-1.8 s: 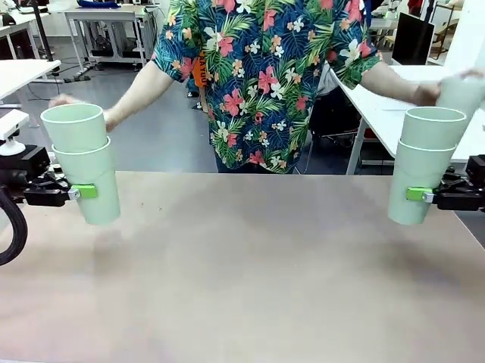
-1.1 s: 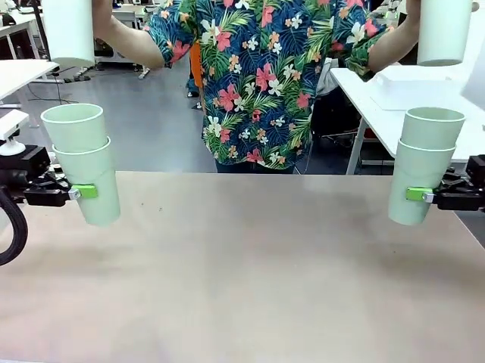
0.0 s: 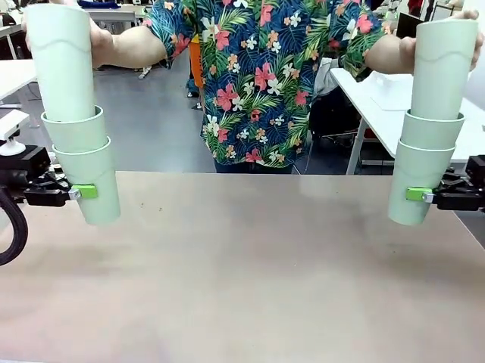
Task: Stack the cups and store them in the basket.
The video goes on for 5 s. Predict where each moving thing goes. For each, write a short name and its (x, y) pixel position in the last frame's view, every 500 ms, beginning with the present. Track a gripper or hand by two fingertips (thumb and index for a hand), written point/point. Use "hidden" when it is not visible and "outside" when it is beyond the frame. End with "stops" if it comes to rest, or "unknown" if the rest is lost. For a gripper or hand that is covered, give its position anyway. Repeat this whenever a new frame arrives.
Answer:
pale green cup: (64, 64) (69, 97) (73, 121) stops
pale green cup: (441, 74) (437, 101) (434, 121) (433, 125) stops
hand on the left: (89, 47)/(24, 24) (97, 76)/(28, 40) (114, 99)/(47, 63) (163, 109)/(129, 100) (196, 126)/(184, 133) (206, 155)/(200, 160) (208, 161)/(203, 165) (207, 161)/(202, 165) (206, 161)/(201, 166) (211, 164)/(206, 168) (227, 168)/(222, 173)
hand on the right: (416, 55)/(479, 34) (410, 79)/(478, 52) (399, 102)/(462, 77) (368, 126)/(395, 121) (335, 145)/(340, 152) (300, 156)/(304, 160) (293, 158)/(296, 162) (292, 159)/(296, 163) (291, 159)/(295, 164) (293, 155)/(297, 159) outside

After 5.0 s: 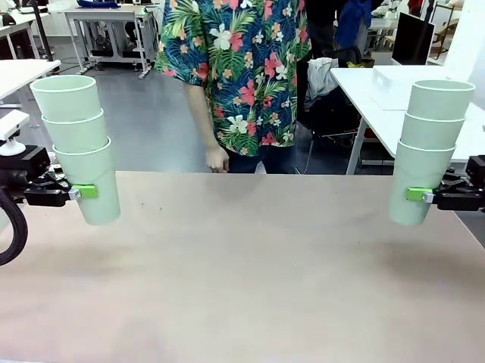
white plastic basket: (413, 88) (413, 88) (413, 88) (413, 88) (413, 88) (413, 88) (413, 88) (406, 87) (396, 86) (389, 86) (379, 76)
hand on the left: (227, 168)/(222, 173) (251, 163)/(245, 167) (281, 149)/(275, 154) (315, 136)/(310, 141) (343, 123)/(338, 129) (369, 109)/(364, 118) (396, 95)/(390, 106) (411, 86)/(409, 98) (424, 79)/(425, 90) (414, 78)/(412, 89) (398, 69)/(393, 79)
hand on the right: outside outside outside outside outside outside (375, 67)/(372, 76) (370, 68)/(366, 75) (363, 70)/(359, 74) outside outside

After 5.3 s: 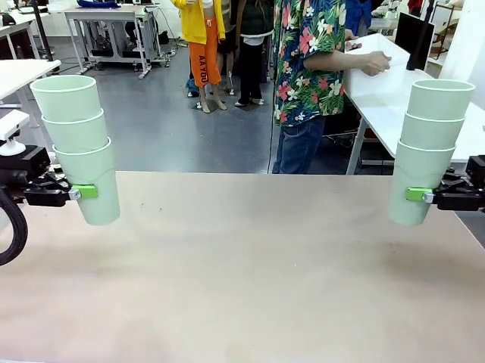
white plastic basket: (371, 66) (364, 68) (358, 77) (338, 97) (294, 115) (267, 122) (257, 130) (257, 165) (266, 170) (266, 171) (260, 172)
hand on the left: (391, 58)/(388, 69) (382, 58)/(377, 71) (366, 61)/(359, 76) (307, 82)/(308, 95) (239, 95)/(241, 106) (204, 100)/(208, 106) (186, 99)/(188, 110) (174, 130)/(177, 141) (178, 136)/(182, 147) (178, 137)/(183, 148) (173, 133)/(178, 145)
hand on the right: (356, 38)/(358, 46) (362, 43)/(360, 51) (375, 50)/(369, 58) (371, 67)/(365, 76) (342, 84)/(335, 92) (327, 89)/(322, 100) (330, 97)/(322, 108) (336, 126)/(331, 139) (343, 127)/(339, 140) (344, 129)/(340, 141) (342, 133)/(336, 145)

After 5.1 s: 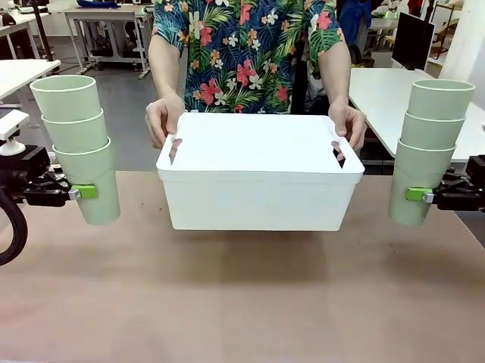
pale green cup: (91, 182) (91, 182) (91, 182) (86, 167) (91, 116) (142, 109) (192, 110) (211, 136) (224, 166) (222, 182) (220, 192)
pale green cup: (82, 153) (82, 153) (82, 153) (77, 137) (89, 76) (152, 76) (214, 83) (234, 116) (249, 154) (248, 171) (246, 183)
pale green cup: (73, 125) (73, 125) (73, 125) (70, 107) (86, 34) (163, 41) (236, 55) (258, 95) (274, 141) (274, 161) (272, 175)
hand on the left: (172, 132)/(177, 144) (170, 146)/(177, 156) (168, 160)/(178, 169) (170, 165)/(178, 175) (168, 164)/(178, 173) (169, 163)/(179, 172) (170, 163)/(179, 171) (171, 165)/(178, 175) (168, 169)/(175, 182) (168, 168)/(176, 178) (168, 169)/(177, 177)
hand on the right: (341, 134)/(336, 146) (339, 119)/(335, 132) (337, 104)/(335, 118) (336, 111)/(335, 125) (336, 112)/(336, 125) (336, 114)/(337, 129) (336, 117)/(337, 132) (336, 119)/(337, 135) (335, 123)/(336, 138) stops
robot's left gripper: (97, 193)/(113, 172) (97, 193)/(113, 172) (97, 193)/(113, 172) (92, 177)/(109, 157) (100, 123)/(117, 110) (152, 109)/(164, 95) (202, 130)/(208, 113) (222, 156)/(223, 140) (236, 185)/(235, 167) (233, 200)/(233, 182) (240, 215)/(238, 195)

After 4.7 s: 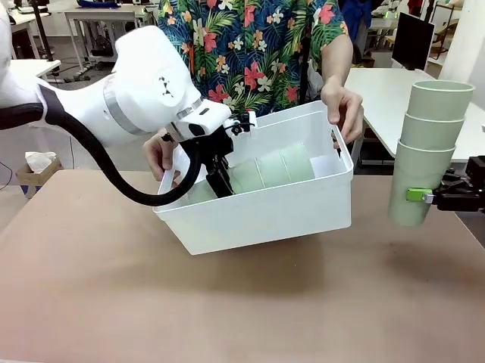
pale green cup: (221, 188) (220, 195) (218, 202) (217, 208) (218, 215) (218, 216) (215, 206) (220, 203) (217, 198) (223, 195) (243, 199)
pale green cup: (248, 178) (245, 187) (243, 195) (241, 202) (241, 208) (242, 211) (239, 205) (243, 201) (242, 199) (247, 199) (267, 206)
pale green cup: (274, 169) (271, 178) (267, 187) (264, 195) (265, 203) (265, 206) (262, 203) (267, 199) (265, 199) (271, 204) (291, 213)
white plastic basket: (259, 179) (259, 182) (258, 184) (258, 185) (258, 185) (258, 184) (252, 181) (256, 178) (253, 176) (246, 169) (247, 167)
hand on the left: (167, 168)/(177, 176) (168, 170)/(177, 178) (169, 171)/(177, 180) (169, 172)/(177, 181) (169, 170)/(177, 179) (170, 166)/(177, 175) (165, 147)/(170, 158) (167, 145)/(172, 155) (167, 133)/(171, 144) (167, 112)/(169, 124) (169, 103)/(171, 116)
hand on the right: (333, 122)/(335, 136) (333, 126)/(334, 140) (332, 129)/(333, 143) (332, 132)/(332, 146) (334, 135)/(333, 148) (336, 139)/(334, 151) (336, 143)/(332, 156) (341, 138)/(337, 151) (342, 144)/(336, 157) (337, 156)/(329, 167) (337, 160)/(328, 170)
robot's left gripper: (236, 207)/(235, 189) (240, 216)/(239, 195) (241, 214)/(239, 192) (242, 195)/(240, 174) (194, 138)/(201, 125) (56, 89)/(84, 80) (21, 104)/(49, 92) stops

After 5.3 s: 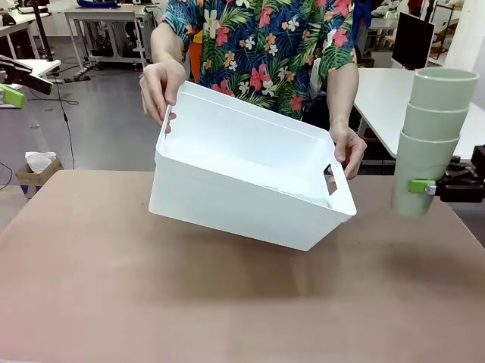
pale green cup: (245, 200) (245, 201) (245, 202) (244, 203) (243, 204) (243, 205) (244, 207) (243, 209) stops
pale green cup: (269, 207) (269, 208) (269, 209) (268, 210) (268, 211) (267, 212) (269, 214) (267, 216) stops
pale green cup: (293, 214) (293, 215) (293, 216) (293, 217) (292, 218) (291, 219) (293, 220) (291, 222) stops
pale green cup: (421, 172) (386, 143) (352, 114) (325, 113) (302, 132) (282, 151) (276, 166) (279, 175) (282, 182) (283, 189) (283, 192)
pale green cup: (428, 144) (387, 114) (347, 83) (314, 85) (287, 110) (263, 134) (255, 153) (258, 164) (261, 172) (262, 180) (261, 184)
pale green cup: (436, 116) (389, 83) (341, 50) (302, 55) (271, 86) (243, 116) (235, 140) (237, 152) (240, 162) (240, 171) (239, 176)
white plastic basket: (249, 169) (249, 169) (249, 170) (249, 171) (248, 172) (248, 173) (249, 174) (249, 176) (252, 179) stops
hand on the left: (171, 104)/(173, 116) (171, 104)/(172, 117) (170, 105)/(171, 118) (169, 106)/(170, 119) (168, 107)/(169, 120) (167, 109)/(169, 121) (169, 111)/(170, 123) (170, 113)/(171, 125) (174, 117)/(175, 129) stops
hand on the right: (340, 160)/(331, 170) (341, 161)/(331, 171) (342, 161)/(330, 172) (341, 163)/(329, 174) (341, 164)/(329, 176) (341, 165)/(329, 179) (342, 166)/(331, 180) (342, 170)/(330, 182) stops
robot's right gripper: (399, 171)/(406, 185) (389, 131)/(393, 145) (348, 103)/(343, 115) (309, 116)/(299, 131) (293, 134)/(283, 150) (280, 154)/(270, 174) (273, 170)/(265, 191) (276, 177)/(268, 199) (282, 184)/(274, 208) (286, 181)/(277, 206) (294, 161)/(284, 185)

